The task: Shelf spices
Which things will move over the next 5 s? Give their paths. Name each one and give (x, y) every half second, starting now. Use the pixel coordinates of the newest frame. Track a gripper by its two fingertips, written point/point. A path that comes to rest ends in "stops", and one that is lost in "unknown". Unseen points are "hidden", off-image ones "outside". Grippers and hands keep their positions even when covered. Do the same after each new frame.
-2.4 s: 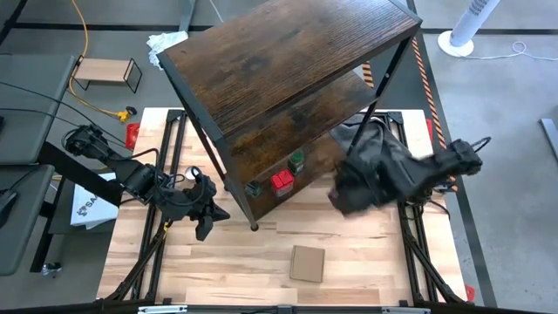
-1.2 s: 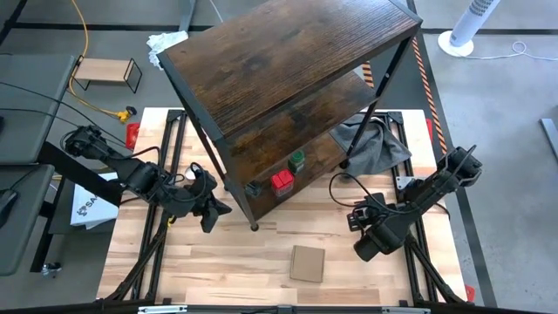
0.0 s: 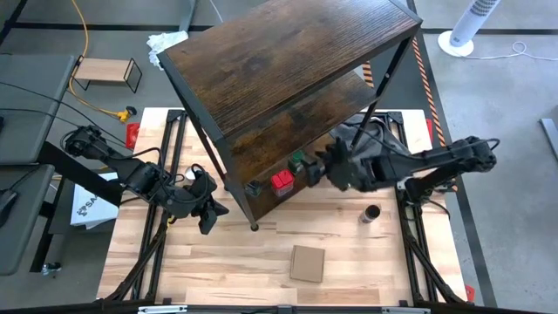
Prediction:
green-lidded spice jar: (296, 162) (296, 162) (297, 162) (310, 174) (340, 212) (334, 229) hidden (341, 235) stops
robot's right gripper: (300, 161)/(314, 153) (290, 160)/(304, 150) (286, 160)/(299, 150) (304, 168)/(311, 161) (334, 217)/(342, 210) (328, 229)/(339, 222) (335, 224)/(347, 214) (294, 206)/(300, 191) (278, 184)/(279, 165) (279, 194)/(277, 178) (278, 183)/(277, 166)

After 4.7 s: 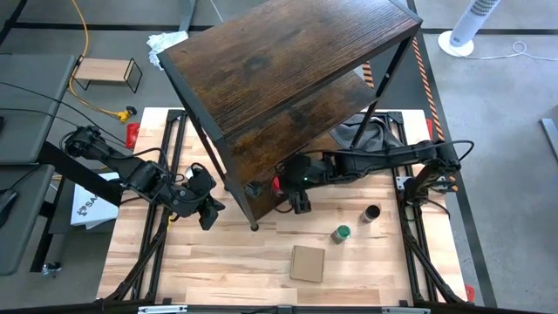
red-lidded spice container: (282, 184) (281, 183) (280, 183) (280, 183) (281, 184) (281, 184) (281, 184) (293, 188) (323, 201) (341, 208) (340, 208)
robot's right gripper: (280, 193)/(277, 177) (276, 180)/(278, 164) (269, 181)/(270, 165) (269, 194)/(268, 175) (276, 201)/(273, 180) (280, 190)/(278, 170) (283, 193)/(280, 174) (290, 189)/(289, 177) (334, 208)/(338, 196) (339, 211)/(347, 202) (338, 215)/(346, 204)

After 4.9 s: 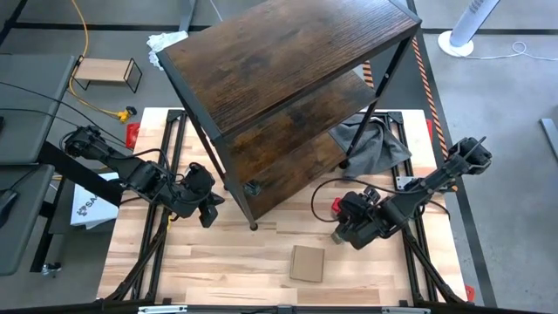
red-lidded spice container: (341, 208) (338, 206) (334, 207) (332, 218) stops
robot's left gripper: (224, 200)/(224, 200) (225, 199)/(225, 199) (224, 199)/(224, 199) (224, 199)/(224, 199) (225, 197)/(225, 197) (230, 203)/(232, 206) (241, 183)/(245, 197) (248, 175)/(248, 190) (254, 173)/(251, 188) (247, 188)/(243, 202) (253, 189)/(252, 202)
robot's right gripper: (338, 215)/(346, 204) (336, 211)/(344, 200) (331, 211)/(339, 200) (331, 220)/(340, 205) (300, 187)/(312, 170) (296, 199)/(305, 181) (290, 209)/(299, 192) (284, 220)/(291, 204) (284, 229)/(291, 214) stops

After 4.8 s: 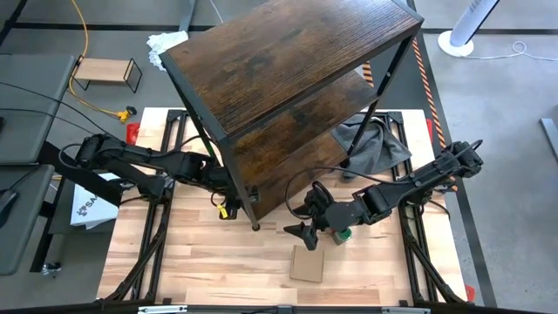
small black spice tin: (251, 194) hidden hidden hidden hidden (210, 244) stops
robot's left gripper: (249, 189)/(248, 202) (247, 197)/(246, 204) (212, 222)/(212, 229) (205, 232)/(206, 238) (205, 234)/(208, 249) (200, 213)/(207, 226) (196, 218)/(204, 231) (197, 218)/(205, 229) stops
robot's right gripper: (284, 229)/(291, 213) (285, 230)/(291, 213) (285, 231)/(291, 213) (288, 232)/(293, 214) (294, 226)/(298, 207) (304, 154)/(322, 143) (288, 133)/(305, 130) (294, 125)/(311, 123) (300, 121)/(317, 119) (299, 123)/(316, 120) (301, 127)/(309, 124)

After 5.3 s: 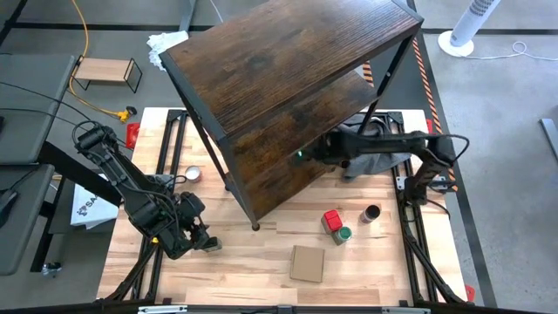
wooden shelf with black metal frame: (289, 102) (289, 102) (289, 102) (289, 102) (289, 102) (289, 102) (288, 101) (278, 95) (262, 86) stops
robot's left gripper: (200, 214)/(208, 225) (203, 210)/(212, 221) (201, 211)/(211, 222) (202, 210)/(212, 220) (208, 202)/(219, 211) (212, 187)/(222, 195) (221, 169)/(221, 169) (221, 151)/(221, 151) (195, 133)/(195, 133) (178, 121)/(178, 121) (176, 120)/(176, 120)
robot's right gripper: (296, 146)/(304, 141) (336, 214)/(343, 207) (350, 259)/(356, 252) (343, 261)/(351, 251) (339, 273)/(350, 256) (340, 275)/(351, 257) (340, 260)/(353, 242) (340, 242)/(354, 224) (326, 206)/(346, 199) (314, 173)/(331, 174) (341, 239)/(356, 223)

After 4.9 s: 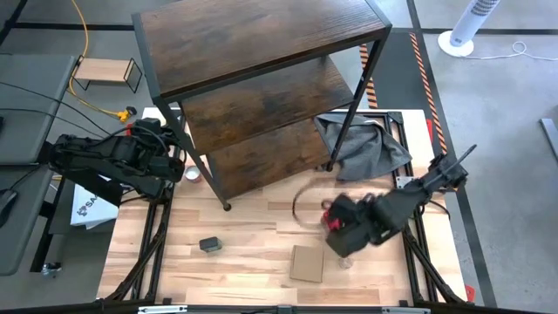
wooden shelf with black metal frame: (261, 85) (261, 85) (264, 85) (265, 84) (265, 84) (265, 84) (265, 84) (241, 74) stops
robot's left gripper: (176, 120)/(176, 120) (182, 122)/(182, 122) (190, 116)/(190, 116) (172, 103)/(172, 103) (184, 118)/(184, 118) (202, 150)/(202, 150) (211, 132)/(211, 132) (186, 109)/(186, 109) (184, 110)/(184, 110) (176, 109)/(176, 109) (179, 110)/(179, 110)
robot's right gripper: (336, 234)/(351, 217) (334, 209)/(354, 206) (331, 207)/(351, 201) (333, 215)/(352, 209) (335, 218)/(355, 212) (335, 217)/(354, 209) (335, 217)/(354, 210) (334, 215)/(353, 209) (325, 156)/(344, 157) (362, 116)/(379, 117) (392, 90)/(401, 96)

